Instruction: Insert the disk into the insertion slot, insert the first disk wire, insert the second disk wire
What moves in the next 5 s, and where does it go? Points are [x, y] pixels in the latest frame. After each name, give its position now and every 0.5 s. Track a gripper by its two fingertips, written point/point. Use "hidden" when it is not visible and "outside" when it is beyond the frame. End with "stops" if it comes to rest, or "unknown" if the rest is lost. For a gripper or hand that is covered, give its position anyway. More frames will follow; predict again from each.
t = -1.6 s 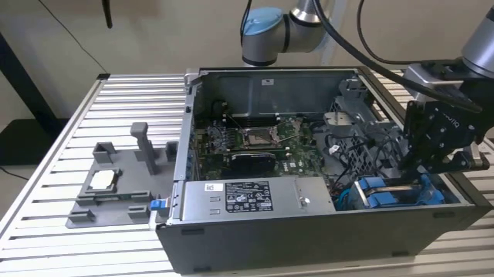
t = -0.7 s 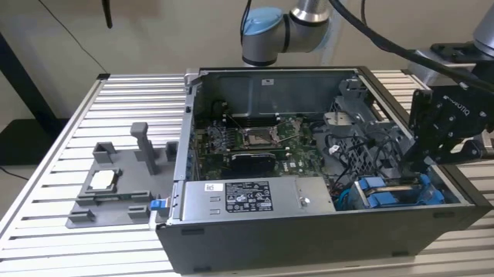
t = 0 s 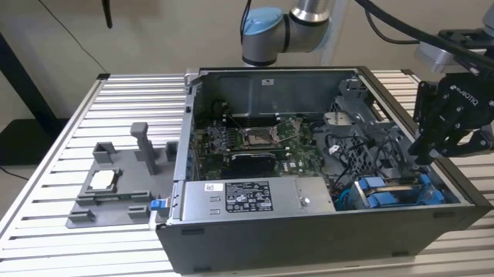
gripper: [414, 154]/[420, 163] [413, 153]/[419, 161] [408, 146]/[413, 154] [402, 139]/[408, 147] [399, 137]/[405, 145] [394, 137]/[399, 145] [387, 137]/[392, 145] [380, 137]/[385, 145] [373, 137]/[378, 145] [369, 137]/[374, 144] [363, 135]/[367, 143]

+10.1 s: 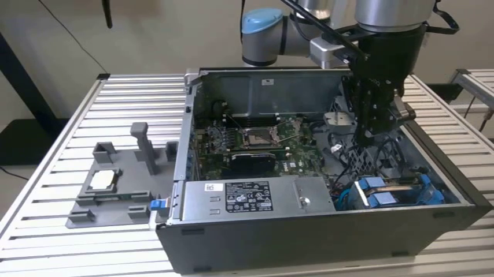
black disk cable: [350, 158] [351, 159] [352, 160] [353, 161] [355, 164] [357, 167] [359, 169] [360, 171] stops
gripper: [360, 141]/[363, 144] [361, 142]/[363, 144] [364, 142]/[366, 145] [368, 145]/[370, 147] [371, 149]/[373, 151] [374, 154]/[376, 156] [378, 158]/[381, 160] [379, 158]/[382, 160] [381, 158]/[384, 160] [385, 160]/[387, 163] [388, 164]/[391, 167]

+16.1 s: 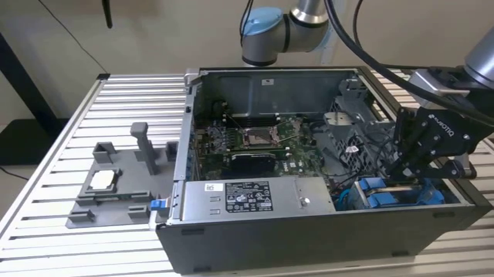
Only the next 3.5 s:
gripper: [391, 175]/[393, 179] [391, 175]/[393, 179] [390, 173]/[395, 180] [392, 170]/[397, 177] [395, 166]/[400, 173] [397, 164]/[402, 171] [400, 164]/[405, 172] [404, 162]/[410, 170]

